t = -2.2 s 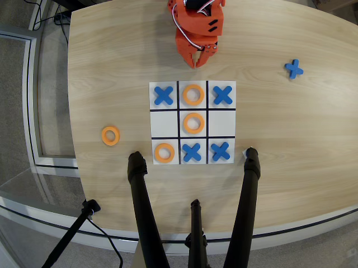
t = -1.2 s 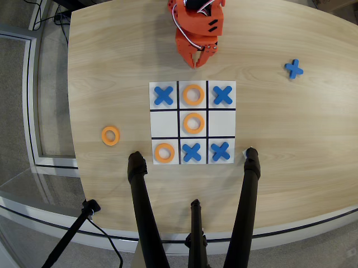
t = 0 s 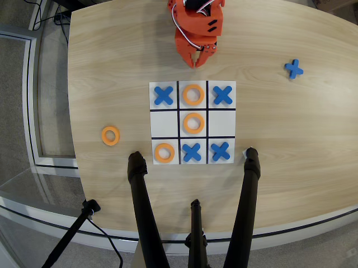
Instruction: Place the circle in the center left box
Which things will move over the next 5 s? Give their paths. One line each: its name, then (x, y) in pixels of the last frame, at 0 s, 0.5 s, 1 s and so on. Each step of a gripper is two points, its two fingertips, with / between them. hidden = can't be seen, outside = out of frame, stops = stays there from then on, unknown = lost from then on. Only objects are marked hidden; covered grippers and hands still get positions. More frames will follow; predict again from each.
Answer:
orange ring: (110, 136) hidden hidden hidden hidden hidden hidden hidden hidden (222, 94) (230, 110)
gripper: (194, 65)/(194, 65) (186, 67)/(199, 69) (125, 123)/(149, 136) (104, 132)/(124, 142) (108, 133)/(126, 141) (115, 135)/(132, 142) (117, 136)/(125, 140) (118, 135)/(119, 136) (154, 131)/(157, 132) (228, 93)/(231, 93) (236, 109)/(239, 109)

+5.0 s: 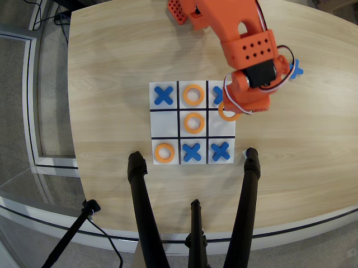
orange ring: (230, 110) (227, 116) (224, 122) (223, 125) stops
gripper: (236, 109)/(239, 109) (231, 121)/(233, 120) (231, 123)/(233, 123) (230, 122)/(232, 122) (227, 123)/(229, 123) (226, 120)/(236, 120) (229, 125)/(243, 126) (202, 72)/(216, 72) (199, 62)/(205, 62) (175, 61)/(175, 61) (143, 13)/(143, 13)

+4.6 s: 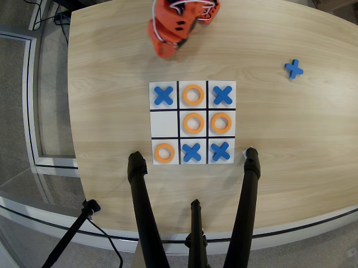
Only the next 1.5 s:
gripper: (163, 54)/(163, 54) (144, 9)/(144, 9) stops

